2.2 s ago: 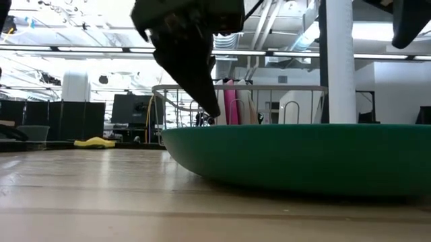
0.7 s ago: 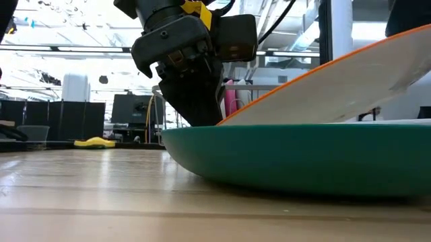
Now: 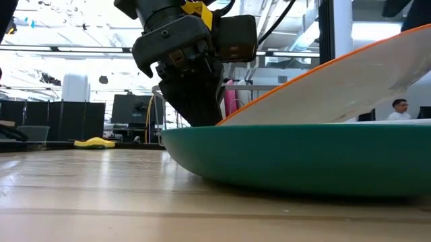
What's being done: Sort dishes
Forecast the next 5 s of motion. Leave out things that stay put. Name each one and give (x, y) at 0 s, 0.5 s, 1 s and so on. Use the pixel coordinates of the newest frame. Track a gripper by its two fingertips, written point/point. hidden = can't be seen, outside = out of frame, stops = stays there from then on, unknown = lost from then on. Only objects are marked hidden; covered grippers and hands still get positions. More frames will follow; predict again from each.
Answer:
orange patterned plate: (337, 89) (336, 85) (335, 82) (339, 99) (327, 90) (313, 46) (301, 0) hidden (277, 0) hidden hidden
right gripper: (397, 57)/(409, 71) (383, 57)/(397, 86) (369, 57)/(384, 100) (348, 74)/(357, 86) (338, 54)/(344, 59) outside outside outside outside outside outside

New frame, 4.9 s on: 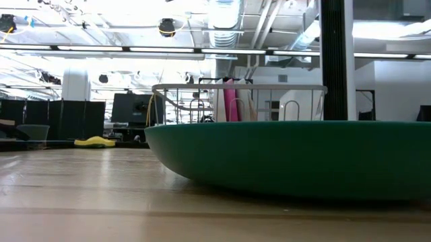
orange patterned plate: hidden hidden hidden hidden (294, 0) hidden hidden hidden (268, 0) hidden hidden

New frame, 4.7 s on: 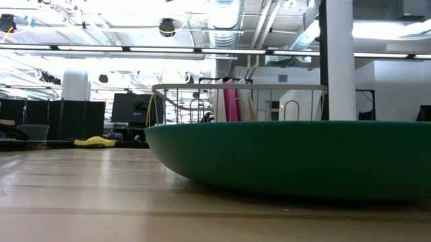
orange patterned plate: hidden hidden hidden (240, 1) (237, 4) (235, 7) (236, 14) (237, 22) (221, 47) (217, 72) (216, 89)
left gripper: outside outside outside outside outside (166, 13)/(171, 10) (161, 21)/(166, 18) (154, 31)/(160, 28) (143, 67)/(146, 65) (132, 86)/(134, 84) (127, 91)/(130, 89)
right gripper: outside outside outside outside outside outside outside outside (224, 17)/(218, 15) (217, 44)/(211, 43) (213, 66)/(208, 65)

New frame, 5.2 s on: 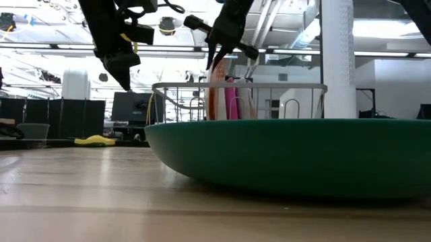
orange patterned plate: (215, 93) (216, 98) (212, 102) (208, 105) (207, 106) (207, 106) (207, 106) (207, 106) (204, 108) stops
left gripper: (127, 91)/(130, 89) (127, 91)/(130, 89) (127, 91)/(130, 90) (127, 91)/(130, 90) (136, 90)/(139, 88) (141, 89)/(144, 88) (143, 89)/(147, 88) (146, 89)/(149, 87) (147, 89)/(150, 87) (147, 89)/(150, 88) (161, 61)/(165, 59)
right gripper: (211, 72)/(207, 70) (215, 75)/(209, 75) (220, 49)/(212, 46) (225, 23)/(215, 17) (265, 16)/(259, 14) (305, 53)/(300, 51) (321, 74)/(317, 72) (323, 86)/(319, 84) (321, 98)/(318, 96) (327, 100)/(323, 98) (360, 95)/(356, 93)

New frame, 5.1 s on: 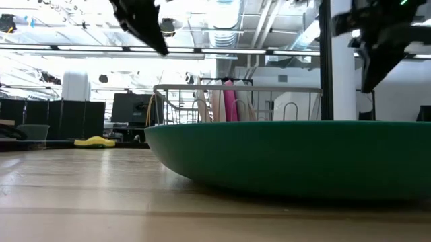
white plate: hidden hidden hidden hidden hidden hidden hidden hidden (322, 128) (322, 135) (322, 140)
green plate: (317, 159) (317, 159) (317, 159) (317, 159) (317, 159) (317, 159) (316, 155) (316, 150) (315, 147) (316, 155) (314, 159)
left gripper: (164, 56)/(168, 53) (184, 20)/(189, 15) (170, 57)/(176, 52) (159, 17)/(166, 12) (157, 58)/(164, 55) (173, 122)/(180, 119) (175, 137)/(182, 134) (174, 140)/(181, 137) (174, 142)/(181, 139) (177, 141)/(184, 137) (177, 140)/(184, 136)
right gripper: (367, 93)/(362, 91) (386, 47)/(380, 43) (417, 63)/(410, 60) (426, 83)/(419, 77) (427, 83)/(420, 77) (430, 83)/(424, 77) (422, 64)/(415, 58) (411, 40)/(404, 36) (400, 33)/(394, 30) (390, 92)/(391, 93) (372, 128)/(380, 131)

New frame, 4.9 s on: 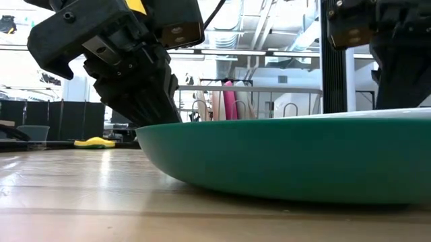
white plate: (322, 140) hidden hidden hidden (314, 129) (303, 108) (299, 99) (293, 85) (287, 78) (278, 74) (277, 74)
green plate: (317, 159) (303, 160) (307, 162) (322, 165) (314, 163) (302, 153) (300, 152) stops
left gripper: (178, 140)/(185, 136) (173, 140)/(180, 136) (184, 120)/(191, 115) (196, 76)/(204, 70) (187, 56)/(197, 49) (187, 52)/(199, 45) (187, 39)/(198, 31) (184, 13)/(193, 4) (182, 13)/(191, 1) (191, 30)/(205, 20) (208, 52)/(207, 46)
right gripper: (376, 126)/(383, 130) (356, 133)/(368, 137) (337, 139)/(350, 144) (324, 125)/(331, 130) (310, 99)/(317, 103) (293, 59)/(300, 63) (290, 48)/(297, 51) (284, 27)/(291, 30) (282, 21)/(289, 24) (276, 17)/(283, 20) (275, 16)/(282, 20)

